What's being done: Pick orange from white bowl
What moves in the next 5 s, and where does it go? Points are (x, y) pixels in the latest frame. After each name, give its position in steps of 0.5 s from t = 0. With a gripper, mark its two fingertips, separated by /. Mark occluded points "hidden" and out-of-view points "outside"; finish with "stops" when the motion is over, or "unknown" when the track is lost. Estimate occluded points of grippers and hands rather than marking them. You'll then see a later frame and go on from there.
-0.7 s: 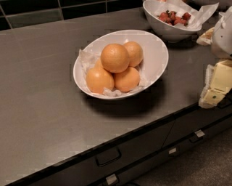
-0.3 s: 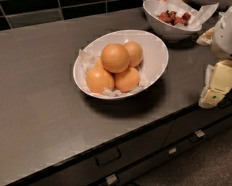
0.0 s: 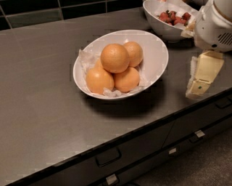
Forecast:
robot gripper: (191, 97)/(184, 35) (176, 87)/(165, 26) (166, 82)/(152, 22) (157, 79)/(141, 21) (149, 79)/(130, 23) (142, 79)/(121, 27) (137, 79)/(116, 29) (134, 77)/(114, 31) (130, 75)/(112, 33) (126, 76)/(110, 38) (125, 77)/(109, 40)

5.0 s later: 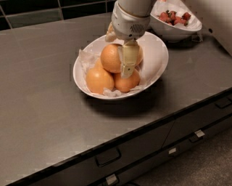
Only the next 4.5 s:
orange: (115, 58) (115, 58) (115, 58) (115, 58) (115, 58) (115, 58) (115, 58) (115, 58) (113, 57) (111, 52)
robot gripper: (125, 77)/(109, 40) (124, 77)/(108, 42) (123, 77)/(108, 44) (122, 78)/(108, 45) (122, 79)/(107, 47) (121, 80)/(107, 48) (119, 78)/(108, 50) (118, 75)/(109, 52) (117, 74)/(107, 49) (115, 70)/(104, 43)

